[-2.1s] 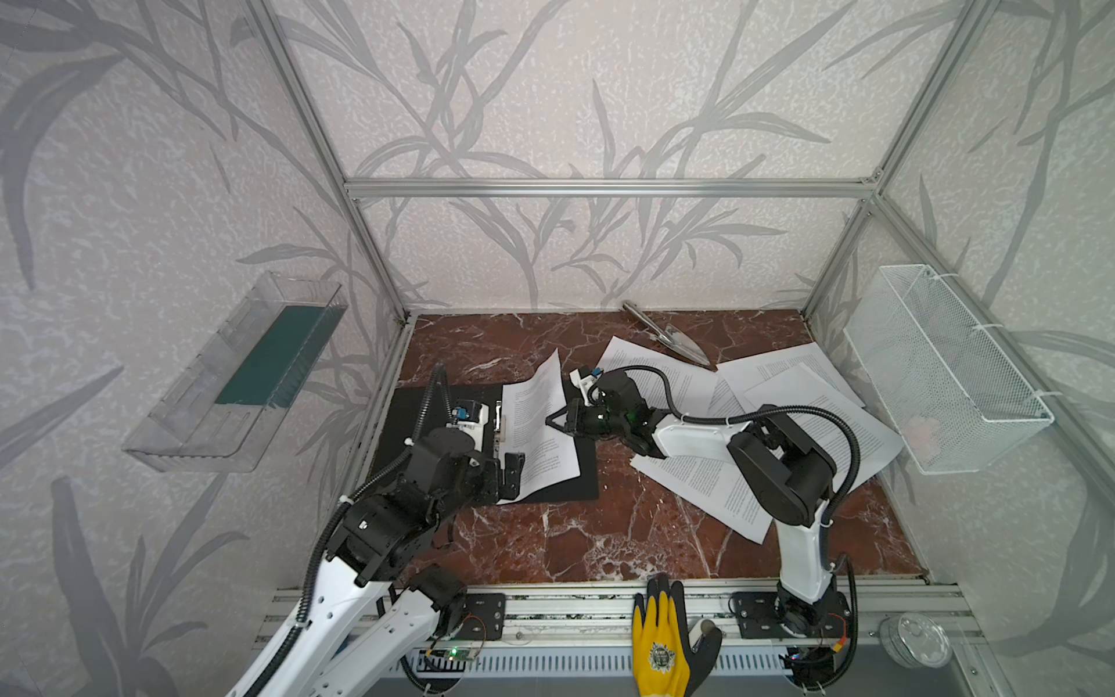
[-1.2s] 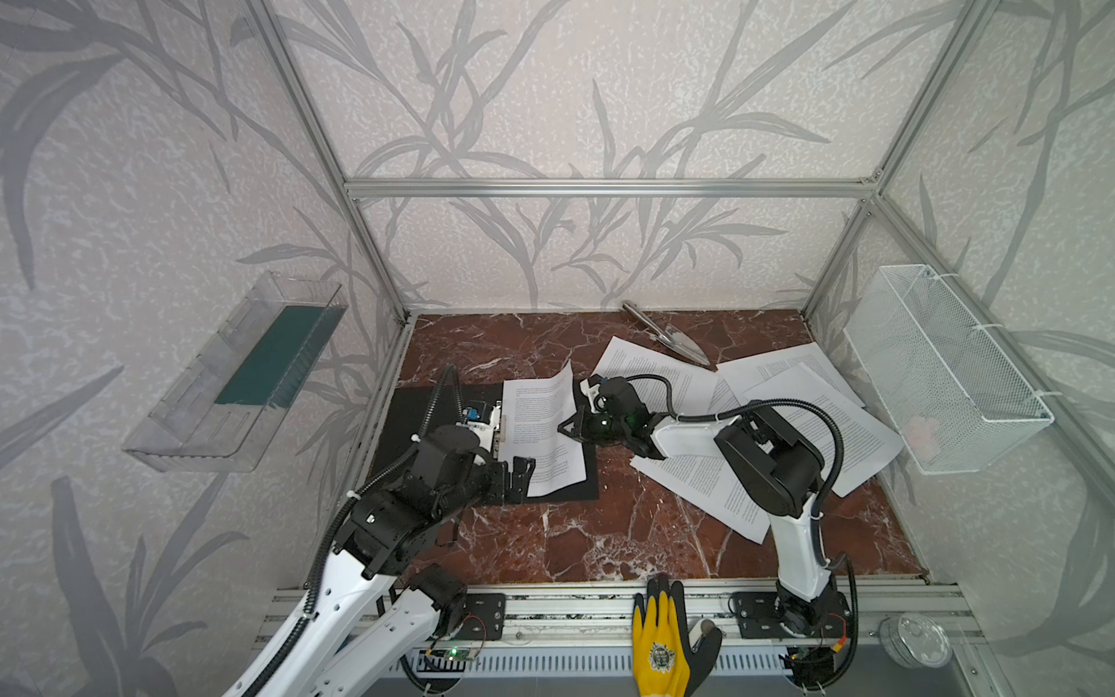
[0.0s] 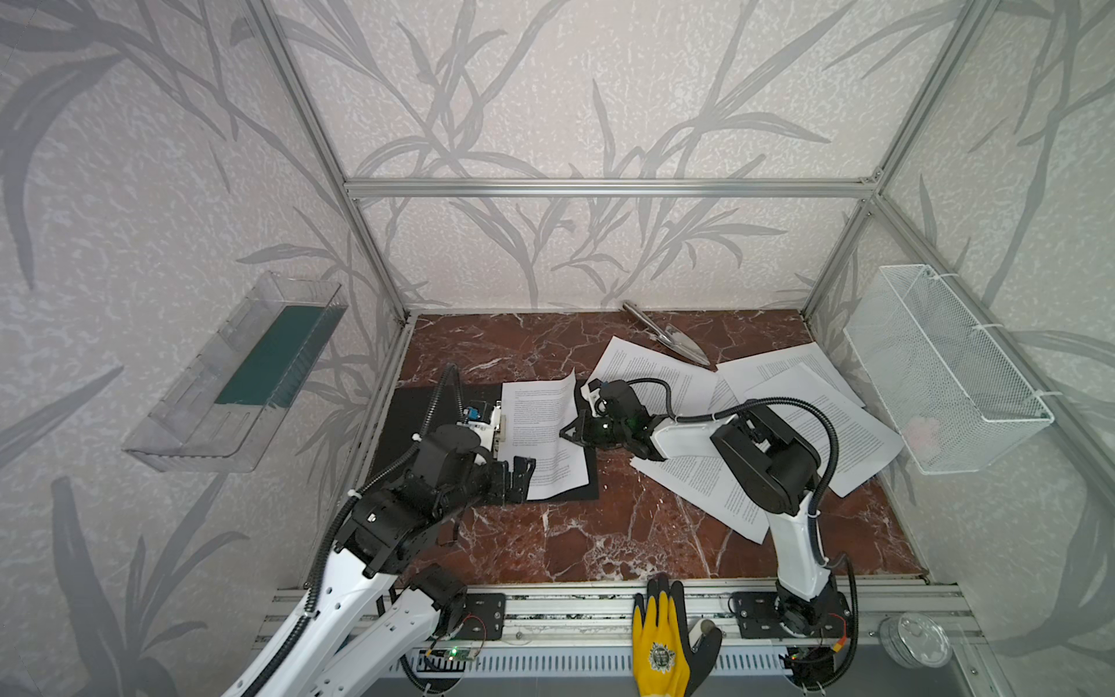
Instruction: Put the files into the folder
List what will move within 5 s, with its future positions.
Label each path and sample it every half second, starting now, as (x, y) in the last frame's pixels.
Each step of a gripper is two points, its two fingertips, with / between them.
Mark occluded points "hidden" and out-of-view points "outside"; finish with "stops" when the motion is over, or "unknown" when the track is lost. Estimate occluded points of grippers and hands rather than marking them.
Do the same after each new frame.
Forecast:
printed paper sheet: (653, 383) (653, 383) (653, 383) (653, 383) (653, 383) (653, 383) (653, 383) (655, 383) (659, 381) (668, 373) (657, 361)
robot's left gripper: (487, 455)/(534, 463) (487, 455)/(535, 463) (487, 455)/(535, 463) (487, 455)/(534, 462) (536, 459)/(575, 455) (604, 448)/(630, 436) (628, 430)/(648, 416) (635, 412)/(651, 395) (637, 400)/(647, 388) (650, 378)/(651, 377) (663, 348)/(664, 348)
robot's right gripper: (559, 433)/(560, 434) (557, 434)/(565, 437) (555, 430)/(572, 436) (584, 414)/(614, 420) (675, 391)/(707, 404) (664, 396)/(693, 409) (668, 394)/(694, 411) (669, 392)/(693, 410) (669, 389)/(690, 409) (678, 392)/(700, 413) (696, 374)/(724, 391)

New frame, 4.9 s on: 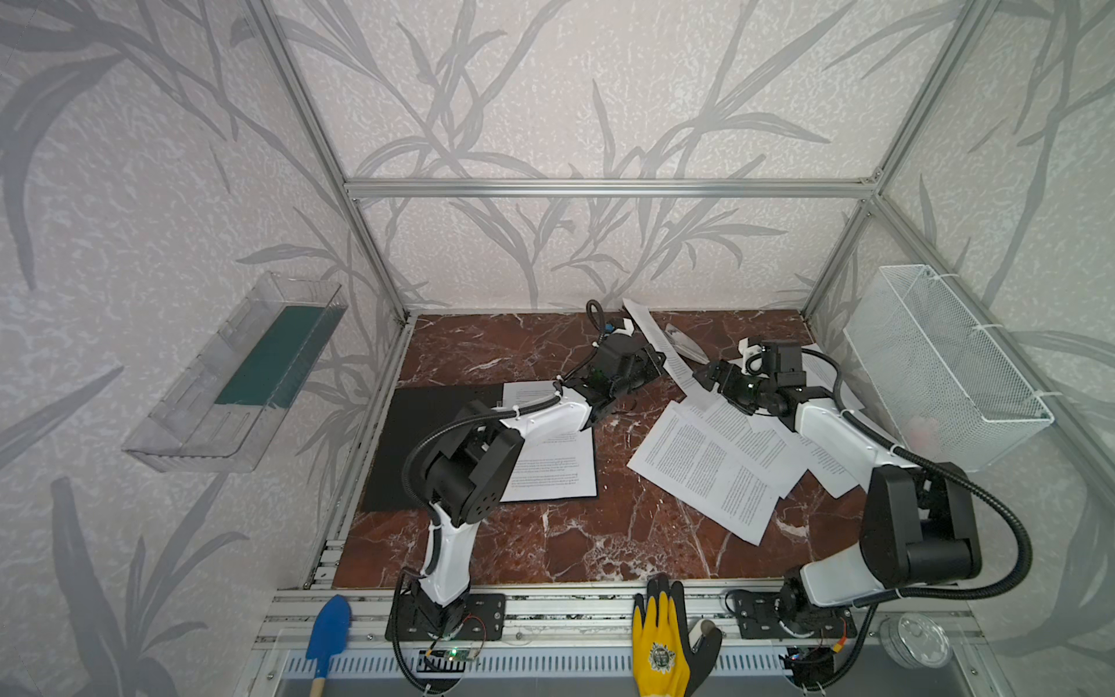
printed paper sheet: (671, 361) (600, 361) (530, 414) (509, 434) (507, 437) (506, 437) (502, 436) (520, 430) (543, 422) (566, 415) (556, 422)
robot's left gripper: (664, 354)/(664, 354) (596, 365)/(596, 365) (492, 417)/(493, 416) (465, 448)/(466, 447) (459, 452)/(460, 452) (459, 455)/(460, 454) (460, 454)/(461, 454) (447, 432)/(482, 403) (481, 417)/(517, 400) (488, 433)/(525, 418) (488, 433)/(525, 419)
robot's right gripper: (695, 373)/(722, 391) (684, 381)/(715, 395) (599, 387)/(632, 386) (542, 405)/(573, 398) (521, 430)/(548, 419) (513, 433)/(529, 426) (519, 431)/(522, 430) (537, 420)/(538, 419) (599, 416)/(600, 416) (594, 414)/(595, 414) (583, 419)/(584, 419)

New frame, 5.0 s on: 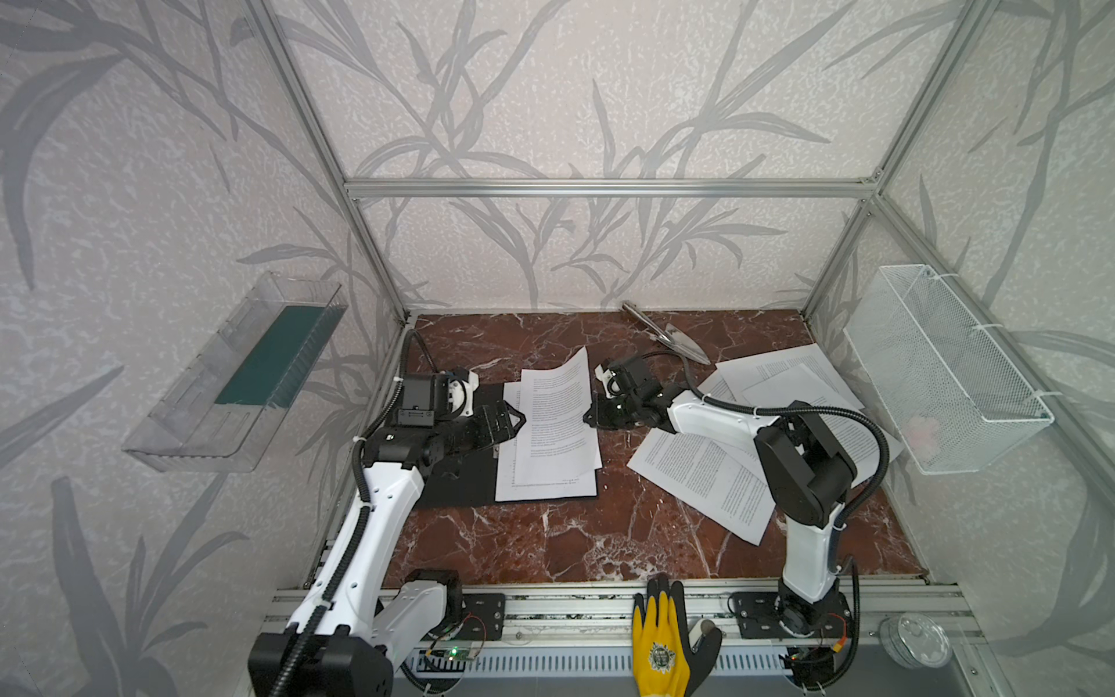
robot's left gripper: (488, 433)/(525, 419) (488, 433)/(525, 419) (488, 433)/(525, 419) (488, 433)/(525, 419) (488, 433)/(525, 419) (488, 434)/(525, 419) (488, 434)/(525, 419) (505, 434)/(539, 416) (624, 471)/(661, 468) (657, 492)/(688, 485) (660, 478)/(689, 467)
robot's right gripper: (583, 419)/(584, 419) (574, 425)/(575, 425) (570, 425)/(572, 425) (566, 429)/(568, 429) (563, 430)/(564, 431) (557, 430)/(568, 433) (551, 428)/(585, 435) (599, 400)/(638, 407) (689, 434)/(726, 452) (691, 450)/(728, 470) (688, 450)/(724, 472)

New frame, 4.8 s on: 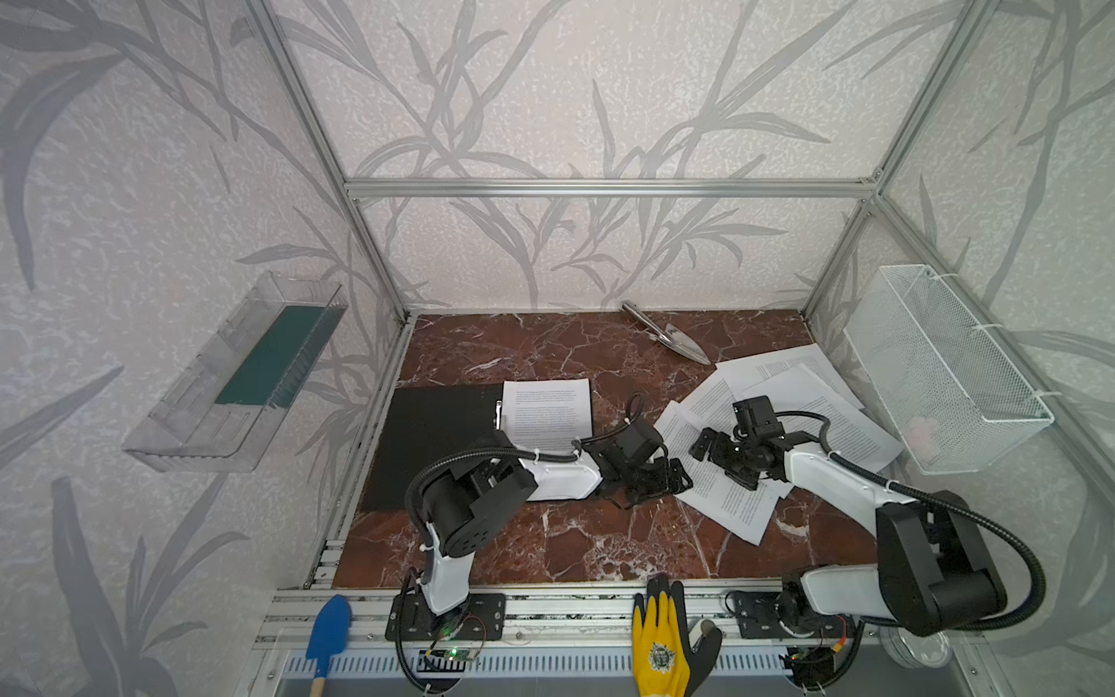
printed paper sheet: (713, 469) (699, 451) (691, 441) (688, 443) (687, 441) (684, 436) (683, 434) (684, 434) (680, 431) (635, 416) (544, 414)
robot's left gripper: (660, 492)/(691, 484) (647, 441)/(674, 428) (625, 410)/(653, 398) (636, 470)/(663, 461) (645, 483)/(670, 472) (650, 463)/(677, 449) (640, 452)/(655, 442) (647, 448)/(657, 441) (651, 441)/(651, 441) (635, 416)/(636, 415) (503, 424)/(504, 423)
robot's right gripper: (691, 451)/(727, 473) (680, 438)/(711, 460) (667, 435)/(693, 454) (677, 446)/(708, 464) (675, 444)/(706, 461) (672, 440)/(701, 458) (671, 438)/(699, 456) (670, 439)/(698, 457) (671, 442)/(700, 460) (677, 436)/(707, 449) (652, 443)/(683, 448)

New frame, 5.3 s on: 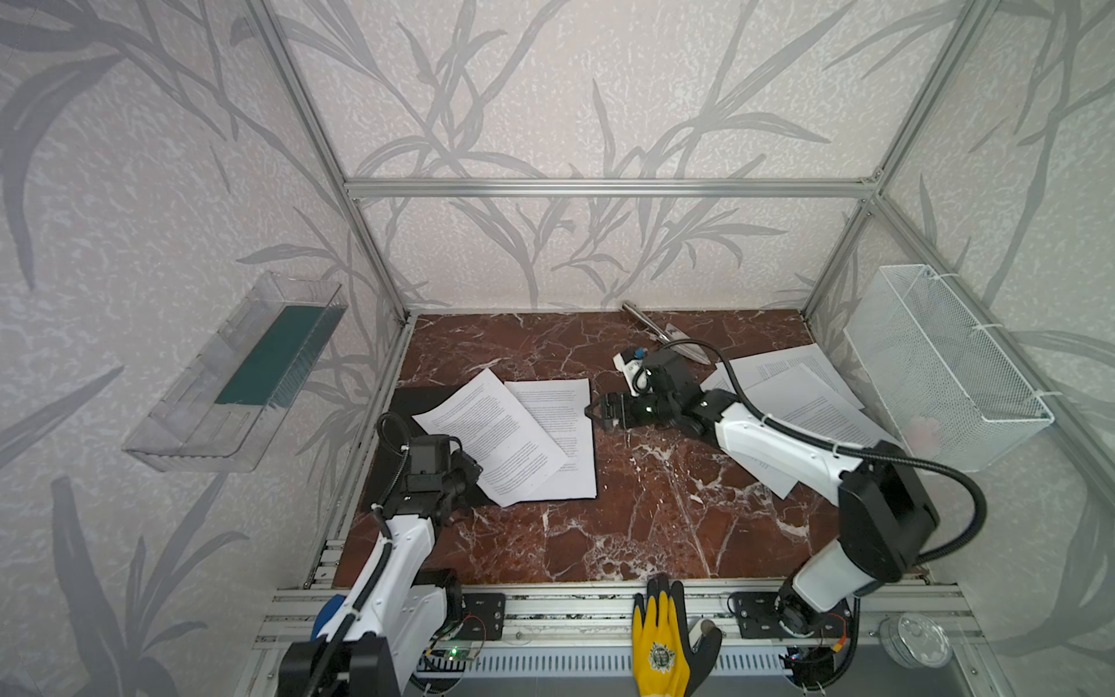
printed paper sheet: (493, 436) (488, 439) (491, 437) (520, 421) (548, 404) (569, 429) (557, 430) (551, 433) stops
robot's left gripper: (472, 468)/(472, 467) (468, 473)/(468, 472) (473, 473)/(474, 472) (471, 475)/(482, 460) (476, 454)/(500, 427) (482, 441)/(518, 430) (475, 450)/(514, 441) stops
robot's right gripper: (587, 412)/(620, 407) (525, 424)/(556, 412) (507, 424)/(521, 416) (516, 423)/(517, 422) (559, 405)/(560, 404) (596, 421)/(598, 421) (589, 428)/(590, 429) (579, 430)/(581, 430) (575, 430)/(576, 431) stops

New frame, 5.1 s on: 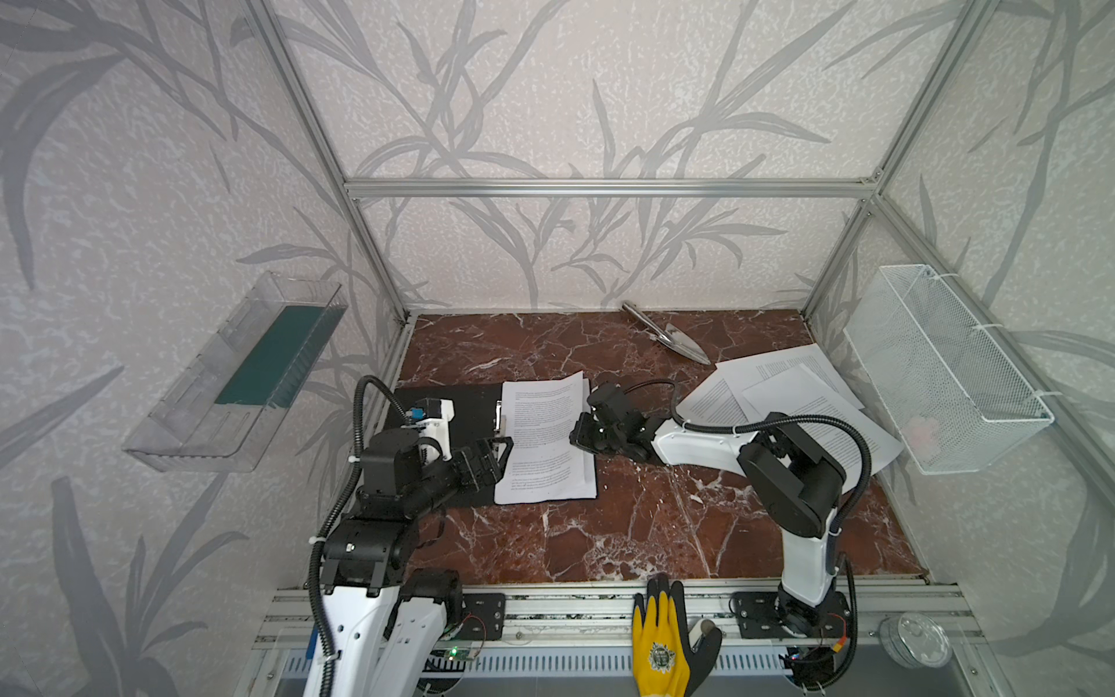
printed paper sheet: (749, 430) (749, 430) (749, 430) (749, 430) (749, 430) (749, 430) (744, 425) (725, 418) (724, 417) (716, 417) (707, 418)
robot's left gripper: (472, 450)/(512, 441) (472, 450)/(512, 441) (472, 450)/(511, 441) (472, 450)/(511, 441) (518, 443)/(538, 437) (560, 447)/(584, 437) (619, 467)/(652, 464) (623, 466)/(656, 462) (638, 470)/(665, 467) (644, 458)/(669, 454) (640, 453)/(664, 449)
robot's right gripper: (569, 435)/(571, 436) (567, 435)/(572, 437) (560, 433)/(583, 443) (619, 396)/(659, 403) (703, 424)/(742, 441) (738, 442)/(776, 469) (733, 438)/(767, 465) (670, 443)/(700, 459) (707, 430)/(741, 450) (671, 437)/(700, 452) (700, 435)/(733, 453)

